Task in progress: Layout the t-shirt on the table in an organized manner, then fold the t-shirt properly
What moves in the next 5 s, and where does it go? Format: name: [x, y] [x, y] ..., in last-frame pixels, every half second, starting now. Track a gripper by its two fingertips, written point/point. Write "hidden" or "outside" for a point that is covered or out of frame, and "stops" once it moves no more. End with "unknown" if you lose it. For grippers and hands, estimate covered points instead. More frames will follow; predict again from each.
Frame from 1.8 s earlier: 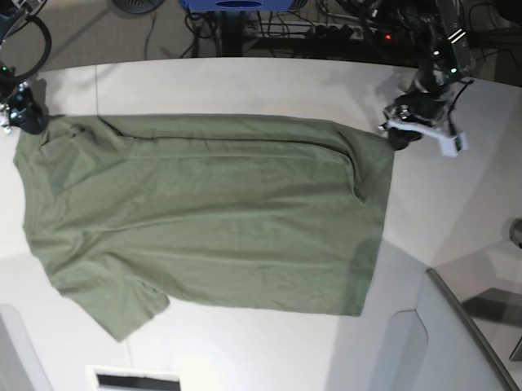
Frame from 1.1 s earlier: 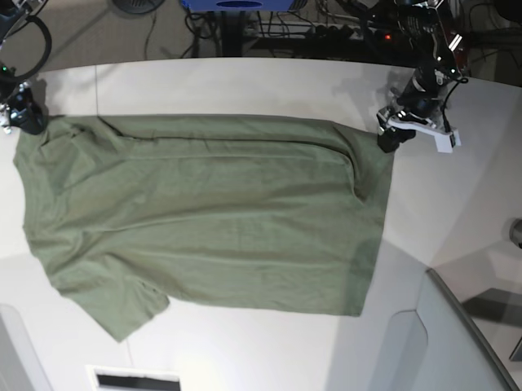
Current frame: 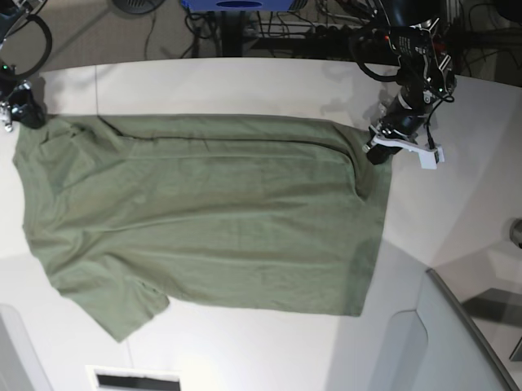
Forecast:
green t-shirt: [198, 213] [198, 213] [198, 212] [199, 225] [211, 220] [228, 190] [227, 184] [228, 184] [232, 176] stops
robot's left gripper: [374, 152]/[373, 152] [374, 152]/[373, 152] [375, 148]/[374, 149] [398, 169]/[397, 170] [429, 205]/[428, 205] [426, 131]/[424, 132] [415, 119]/[414, 119] [419, 123]/[418, 123] [436, 96]/[407, 104] [488, 90]/[456, 106] [396, 120]/[395, 120]
robot's right gripper: [42, 122]/[42, 121] [40, 123]/[39, 113] [43, 131]/[43, 129] [34, 137]/[33, 136] [13, 180]/[13, 179] [50, 113]/[50, 112] [53, 102]/[53, 102] [53, 103]/[53, 102] [65, 101]/[61, 89] [47, 83]/[44, 71] [46, 129]/[46, 129]

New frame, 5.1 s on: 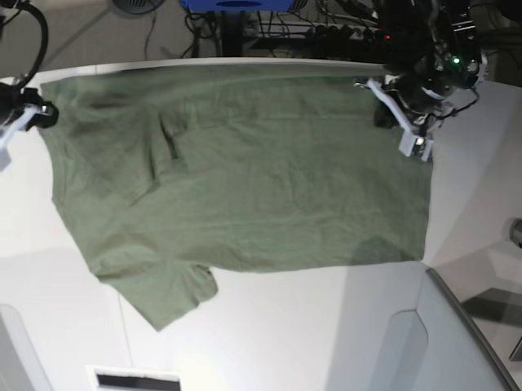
robot's left gripper: [378, 124]/[377, 124] [397, 124]/[396, 124] [397, 120]/[397, 120] [447, 154]/[420, 148] [424, 147]/[399, 139] [420, 143]/[402, 137] [412, 135]/[408, 134] [427, 143]/[427, 143] [430, 134]/[429, 134] [430, 138]/[430, 137] [468, 148]/[448, 146]
robot's right gripper: [59, 125]/[58, 125] [58, 135]/[58, 135] [63, 130]/[63, 130] [66, 129]/[66, 129] [71, 129]/[71, 129] stops

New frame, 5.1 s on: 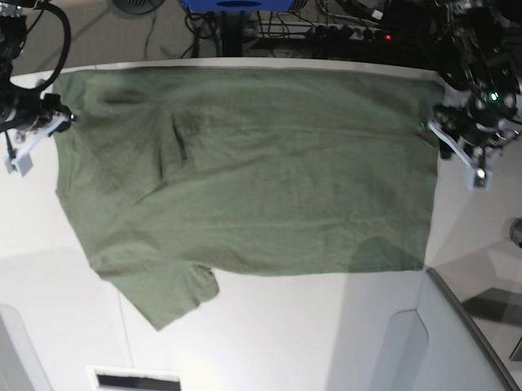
green t-shirt: [241, 178] [241, 178] [241, 178] [230, 179] [218, 178] [211, 177] [208, 177] [205, 176] [206, 170] [206, 165] [206, 163]
robot's left gripper: [465, 155]/[446, 154] [421, 104]/[421, 104] [421, 110]/[421, 110] [417, 113]/[417, 113] [414, 132]/[414, 132] [399, 164]/[399, 164] [390, 196]/[390, 196] [398, 183]/[397, 183] [385, 128]/[385, 128] [384, 106]/[384, 106] [419, 140]/[419, 140]
robot's right gripper: [73, 128]/[73, 128] [103, 119]/[102, 118] [94, 116]/[94, 116] [65, 121]/[65, 121] [57, 126]/[57, 126] [49, 127]/[49, 127] [48, 122]/[48, 122] [47, 120]/[47, 120] [47, 118]/[47, 117] [48, 105]/[48, 105] [44, 130]/[44, 130]

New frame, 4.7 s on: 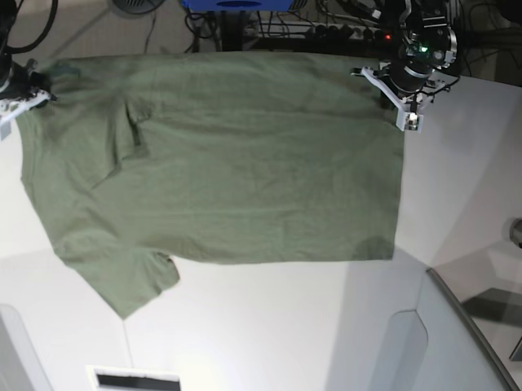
green t-shirt: [206, 164] [206, 163] [206, 162] [206, 162] [207, 162] [208, 161] [213, 157] stops
robot's left gripper: [386, 103]/[386, 103] [421, 166]/[420, 166] [420, 171]/[420, 171] [431, 167]/[430, 167] [425, 159]/[425, 159] [422, 154]/[422, 154] [419, 162]/[419, 162] [418, 158]/[418, 158] [419, 155]/[419, 155] stops
robot's right gripper: [48, 105]/[48, 105] [34, 182]/[32, 181] [51, 233]/[17, 219] [59, 217]/[39, 212] [58, 223]/[57, 223] [53, 218]/[51, 217] [59, 185]/[57, 184] [87, 169]/[61, 163] [61, 205]/[37, 193] [74, 185]/[58, 178] [70, 188]/[58, 184]

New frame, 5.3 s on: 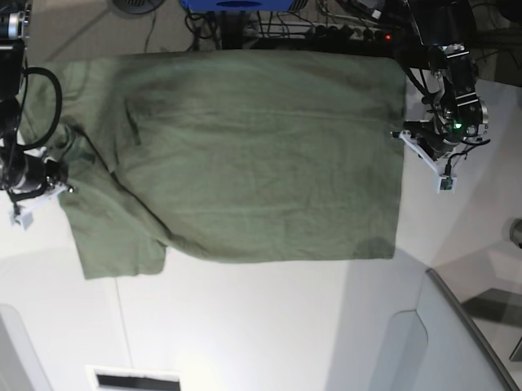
green t-shirt: [215, 156] [215, 156] [215, 156] [215, 156] [215, 156] [214, 155] [213, 154] [210, 149] [207, 143] stops
robot's left gripper: [423, 153]/[422, 153] [427, 202]/[427, 202] [415, 203]/[397, 206] [428, 201]/[406, 207] [416, 197]/[386, 210] [389, 203]/[388, 204] [392, 213]/[391, 213] [400, 164]/[399, 164] [425, 150]/[390, 145] [438, 190]/[407, 196] [419, 193]/[393, 199]
robot's right gripper: [66, 187]/[65, 186] [64, 199]/[63, 199] [65, 197]/[65, 197] [65, 197]/[64, 196] [65, 197]/[64, 196] [66, 196]/[65, 196] stops

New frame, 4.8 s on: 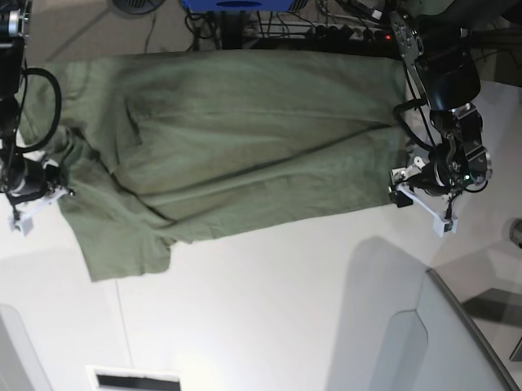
green t-shirt: [207, 143] [207, 143] [210, 146] [217, 155] [224, 165] [225, 164] [225, 164] [218, 157] [213, 150] stops
robot's left gripper: [423, 191]/[393, 197] [409, 198]/[396, 201] [404, 217]/[402, 217] [421, 270]/[419, 271] [410, 274]/[408, 275] [418, 268]/[416, 268] [421, 264]/[420, 265] [420, 233]/[418, 233] [429, 215]/[427, 215] [430, 215]/[428, 215] [432, 226]/[431, 226]
robot's right gripper: [66, 193]/[65, 193] [66, 192]/[65, 192] [65, 200]/[64, 200] [51, 246]/[50, 245] [60, 244]/[59, 244] [71, 261]/[70, 261] [73, 255]/[72, 255] [73, 233]/[72, 233] [68, 239]/[67, 239] [65, 232]/[64, 232] [64, 246]/[63, 246]

